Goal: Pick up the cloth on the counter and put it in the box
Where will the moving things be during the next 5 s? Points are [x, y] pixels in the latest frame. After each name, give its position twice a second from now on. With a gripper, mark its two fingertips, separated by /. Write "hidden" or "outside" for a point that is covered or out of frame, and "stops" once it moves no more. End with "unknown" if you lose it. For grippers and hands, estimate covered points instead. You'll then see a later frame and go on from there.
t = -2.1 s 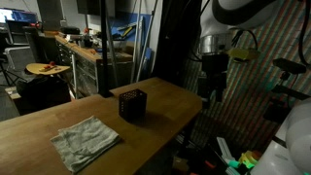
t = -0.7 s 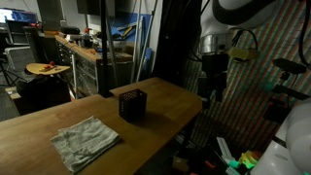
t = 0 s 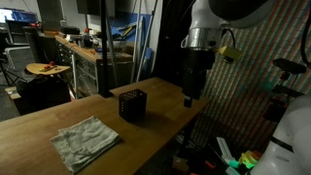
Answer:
gripper: [196, 99]/[188, 106] [170, 100]/[165, 111] [149, 108]/[146, 125] [136, 113]/[134, 133] [122, 105]/[116, 122] [104, 100]/[96, 115] [95, 100]/[87, 114] [93, 112]/[85, 125] [91, 123]/[82, 137] [91, 132]/[82, 146] [91, 137]/[82, 151]

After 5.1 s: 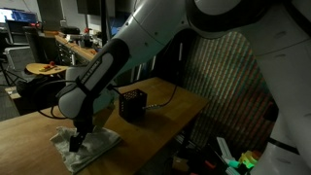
light grey cloth: [84, 145] [86, 145] [95, 137] [105, 128] [115, 118] [122, 104] [129, 89] [134, 83] [135, 92] [135, 97] [132, 98]
gripper: [91, 138]/[82, 151] [89, 146]/[87, 149] [96, 147]/[96, 147] [105, 134]/[105, 134] [113, 115]/[113, 115] [121, 89]/[121, 89] [133, 72]/[133, 72] [134, 81]/[133, 81] [137, 90]/[137, 90] [137, 97]/[137, 97] [133, 97]/[133, 97]

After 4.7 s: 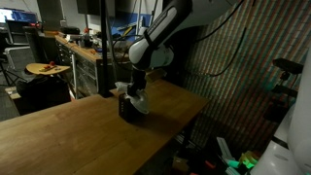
light grey cloth: [134, 98] [131, 99] [130, 99] [130, 99] [130, 99] [129, 100] [125, 102] [120, 103] stops
black perforated box: [133, 105] [130, 106] [129, 107] [129, 107] [129, 107] [127, 108] [123, 110] [120, 111] stops
gripper: [135, 97]/[135, 97] [132, 98]/[131, 98] [131, 98]/[131, 98] [132, 94]/[131, 94] [134, 96]/[133, 96] [130, 100]/[130, 100] [123, 101]/[123, 101] [119, 101]/[118, 101] [121, 104]/[121, 104] [120, 107]/[120, 107] [120, 108]/[120, 108]

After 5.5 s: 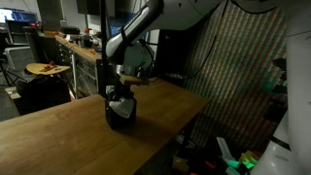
light grey cloth: [121, 105] [122, 105] [124, 108] [126, 109] [127, 109] stops
black perforated box: [121, 112] [122, 113] [124, 116] [126, 117] stops
gripper: [120, 109]/[119, 109] [122, 109]/[117, 110] [129, 109]/[118, 112] [135, 104]/[122, 107] [133, 101]/[129, 102] [135, 96]/[134, 97] [133, 94]/[132, 94] [131, 96]/[130, 97] [126, 98]/[125, 99] [126, 103]/[125, 103] [125, 104]/[124, 105]

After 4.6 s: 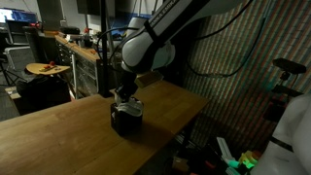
light grey cloth: [127, 110] [127, 112] [129, 115] stops
gripper: [125, 103]/[125, 103] [126, 106]/[125, 106] [128, 114]/[128, 114] [131, 119]/[130, 119] [131, 117]/[130, 118] [127, 99]/[126, 99] [131, 95]/[130, 95] [140, 99]/[139, 100] [145, 99]/[145, 103] [143, 95]/[146, 108] [138, 97]/[143, 110]

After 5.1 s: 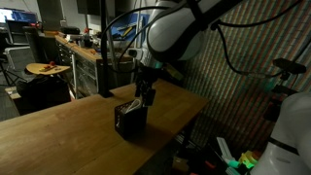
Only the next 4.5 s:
gripper: [137, 97]/[143, 110] [140, 94]/[147, 106] [139, 94]/[146, 106] [137, 98]/[142, 106] [138, 104]/[139, 105] [136, 106]/[137, 107] [132, 107]/[133, 108] [131, 106]/[132, 107] [131, 104]/[131, 104] [129, 109]/[129, 109]

